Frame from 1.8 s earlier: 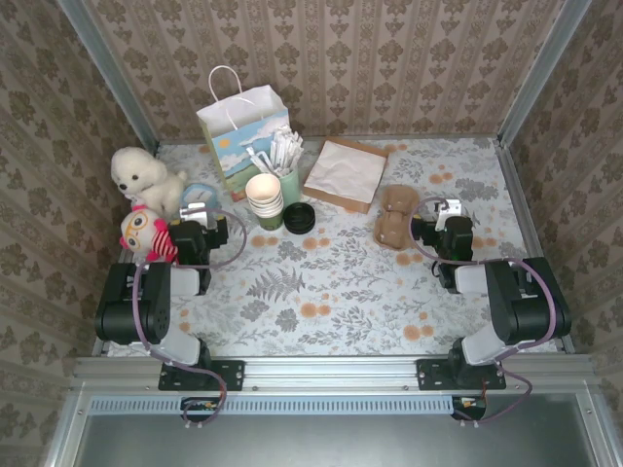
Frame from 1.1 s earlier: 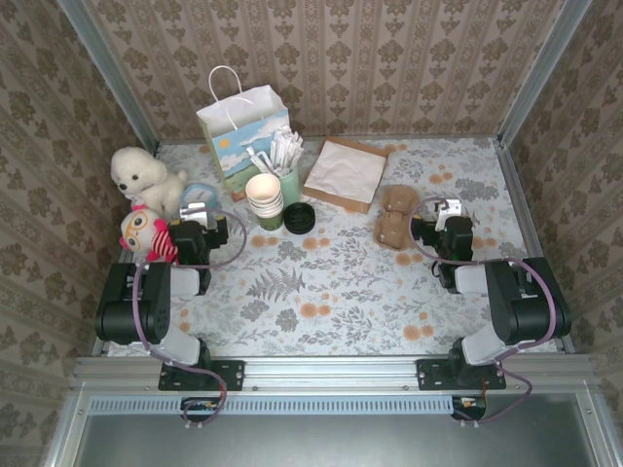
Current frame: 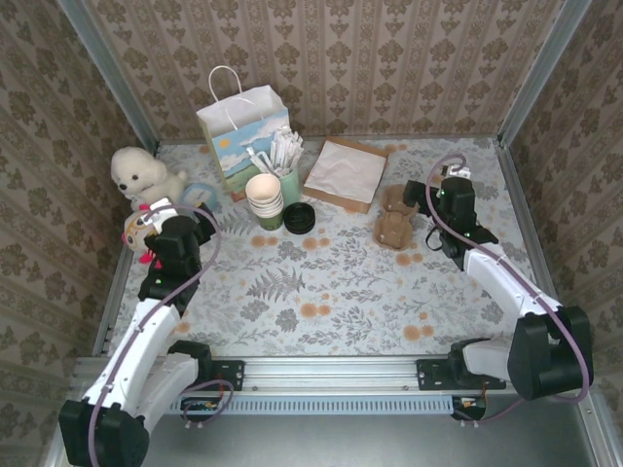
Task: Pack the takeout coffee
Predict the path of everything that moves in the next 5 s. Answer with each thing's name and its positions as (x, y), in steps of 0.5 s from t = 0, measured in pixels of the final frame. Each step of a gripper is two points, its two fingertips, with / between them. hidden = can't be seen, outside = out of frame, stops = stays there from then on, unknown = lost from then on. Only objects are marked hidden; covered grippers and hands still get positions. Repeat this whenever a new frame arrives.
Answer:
green paper cup: (265, 194) (265, 194) (265, 194) (265, 194) (265, 194) (265, 194) (265, 194) (266, 194) (262, 191) (251, 180) (239, 169)
stack of paper cups: (267, 205) (267, 205) (267, 205) (267, 205) (267, 205) (267, 205) (267, 205) (268, 206) (265, 206) (257, 202) (249, 198)
robot's left gripper: (162, 228)/(196, 208) (198, 222)/(231, 205) (212, 205)/(245, 195) (227, 198)/(257, 190) (238, 190)/(258, 187) (242, 192)/(253, 191) (243, 192)/(251, 191) (246, 192)/(251, 191) (249, 190)/(249, 190) (233, 176)/(233, 176) (219, 168)/(219, 168)
robot's right gripper: (414, 185)/(448, 194) (408, 194)/(437, 213) (400, 195)/(429, 209) (366, 185)/(395, 196) (368, 190)/(399, 201) (369, 190)/(401, 199) (370, 191)/(403, 200) (373, 193)/(406, 201) (376, 192)/(410, 200) (377, 189)/(411, 198) (369, 184)/(400, 192)

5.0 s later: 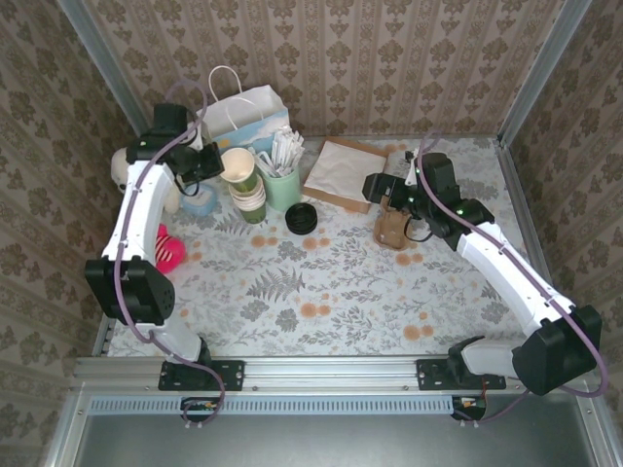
green paper cup: (239, 169) (228, 158) (259, 200) (290, 242) (299, 257) (299, 259) (300, 258) (307, 257) (313, 255) (317, 255) (321, 254)
black cup lid: (301, 216) (301, 216) (301, 216) (301, 216) (301, 216) (302, 215) (307, 212) (319, 208) (331, 203) (319, 199) (308, 194)
robot's left gripper: (219, 169)/(219, 169) (206, 157)/(206, 157) (260, 232)/(260, 232) (278, 249)/(279, 249) (278, 251)/(288, 252) (252, 241)/(283, 238) (233, 270)/(265, 257) (241, 276)/(271, 262) (259, 274)/(290, 262) (261, 257)/(293, 246) (235, 208)/(266, 201)
robot's right gripper: (369, 184)/(401, 192) (356, 182)/(384, 196) (338, 197)/(368, 206) (312, 203)/(335, 204) (308, 210)/(321, 210) (316, 211)/(319, 211) (319, 209)/(322, 209) (325, 206)/(325, 206) (347, 203)/(348, 203) (340, 209)/(340, 209) (319, 195)/(319, 195)

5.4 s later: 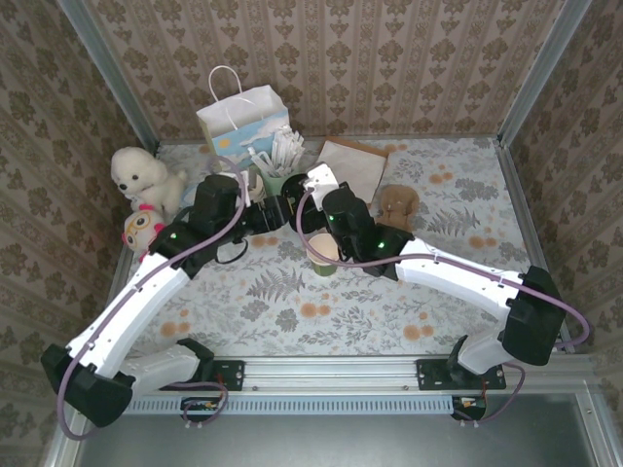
black cup lid: (299, 191) (302, 194) (306, 197) (309, 199) (309, 197) (307, 198) (296, 203) (289, 211) (286, 219) (283, 223) (281, 224)
robot's left gripper: (266, 211)/(288, 206) (288, 206)/(290, 206) (289, 210)/(291, 210) (296, 208)/(298, 207) (297, 205)/(299, 205) (291, 208)/(301, 209) (235, 182)/(260, 183) (244, 184)/(265, 192) (255, 201)/(270, 211) (265, 209)/(275, 216) (270, 216)/(276, 221)
robot's right gripper: (315, 185)/(316, 185) (311, 188)/(318, 184) (322, 191)/(345, 183) (312, 201)/(324, 194) (313, 199)/(316, 196) (315, 193)/(319, 190) (304, 185)/(306, 177) (290, 204)/(288, 201) (284, 219)/(281, 218) (279, 222)/(277, 221) (279, 225)/(277, 223)

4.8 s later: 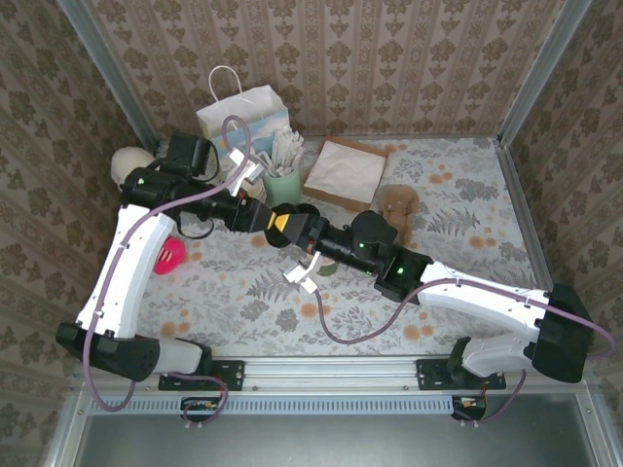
black cup lid: (282, 225) (278, 223) (274, 221) (270, 219) (278, 229) (292, 236) (307, 243) (320, 249) (322, 247) stops
robot's left gripper: (269, 213)/(277, 219) (270, 220)/(273, 223) (268, 222)/(268, 222) (254, 214)/(254, 214) (256, 224)/(256, 224) (283, 241)/(283, 241) (301, 233)/(301, 233) (307, 246)/(307, 246) (312, 237)/(312, 237) (312, 239)/(312, 239) (313, 243)/(313, 243)
robot's right gripper: (279, 223)/(277, 222) (278, 228)/(275, 226) (274, 236)/(259, 212) (279, 254)/(288, 208) (306, 201)/(337, 199) (344, 206)/(370, 219) (344, 226)/(362, 237) (344, 240)/(356, 251) stops

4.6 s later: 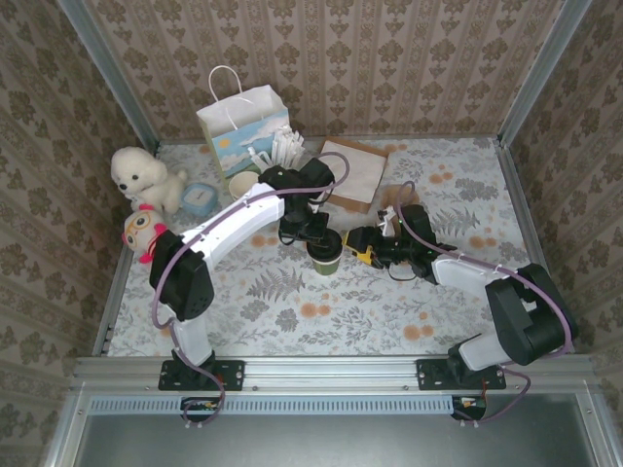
robot's right gripper: (343, 242)/(353, 252) (342, 243)/(352, 253) (341, 246)/(350, 254) (342, 249)/(348, 254) (343, 250)/(348, 254) (343, 251)/(348, 255) (343, 252)/(348, 255) (344, 252)/(350, 254) (345, 261)/(362, 261) (335, 265)/(354, 262) (333, 255)/(354, 250)

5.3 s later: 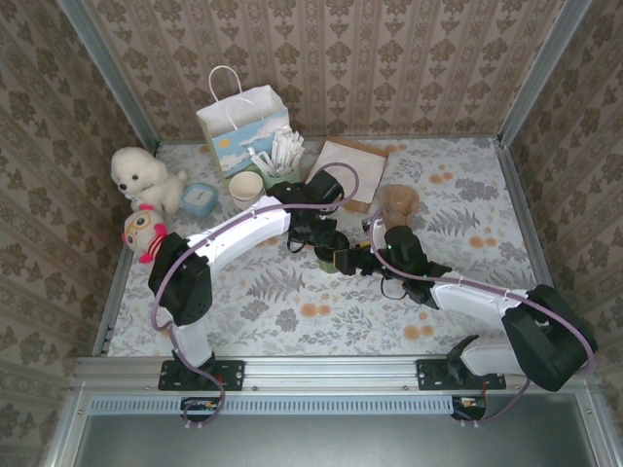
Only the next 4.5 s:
robot's right gripper: (335, 254)/(356, 247) (331, 259)/(352, 252) (337, 273)/(359, 265) (348, 242)/(369, 240) (354, 243)/(367, 252) (351, 243)/(363, 252) (351, 241)/(365, 252) (343, 239)/(360, 252) (341, 245)/(356, 256) (340, 247)/(357, 258)

